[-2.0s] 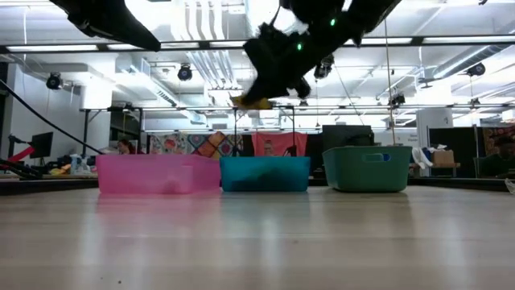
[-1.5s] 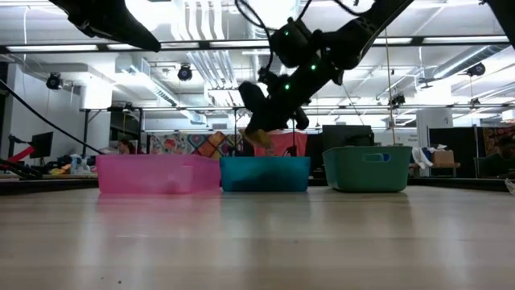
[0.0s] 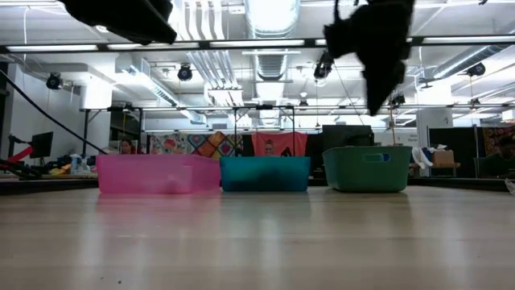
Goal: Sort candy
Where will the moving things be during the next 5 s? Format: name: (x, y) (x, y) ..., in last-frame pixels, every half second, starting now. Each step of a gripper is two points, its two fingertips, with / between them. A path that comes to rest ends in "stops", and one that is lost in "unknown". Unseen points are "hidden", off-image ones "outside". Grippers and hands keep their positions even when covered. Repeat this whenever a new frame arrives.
green candy in clear wrapper: (513, 186) (513, 186) (513, 186) (512, 187) (437, 152) (313, 92) (227, 74) (196, 122) (165, 169) (153, 188) (153, 188)
robot's left gripper: (170, 37)/(170, 37) (198, 63)/(198, 63) (205, 56)/(205, 56) (210, 58)/(210, 58) (191, 61)/(191, 61) (168, 26)/(168, 26) (152, 21)/(152, 21) (151, 23)/(151, 23) (151, 30)/(151, 30) stops
robot's right gripper: (362, 108)/(365, 114) (480, 113)/(475, 118) outside outside outside (299, 73)/(299, 73) (218, 71)/(218, 71) (189, 112)/(189, 112) (188, 134)/(192, 136) (184, 112)/(191, 117) (235, 79)/(237, 83)

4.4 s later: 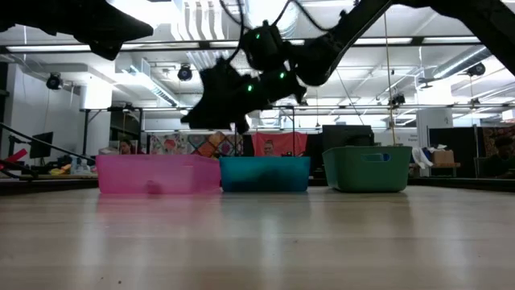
robot's left gripper: (151, 30)/(151, 30) (150, 32)/(150, 32) (137, 39)/(137, 39) (122, 40)/(122, 40) (125, 67)/(125, 67) (125, 70)/(125, 70) (127, 77)/(127, 77) (127, 84)/(127, 84) (128, 87)/(128, 87) stops
robot's right gripper: (185, 124)/(193, 128) (218, 84)/(221, 88) (304, 64)/(303, 68) (363, 48)/(361, 52) (392, 56)/(390, 59) (397, 93)/(396, 93) (396, 111)/(395, 113) (398, 137)/(398, 138) (398, 135)/(397, 136) (398, 133)/(397, 134) (397, 109)/(396, 110)

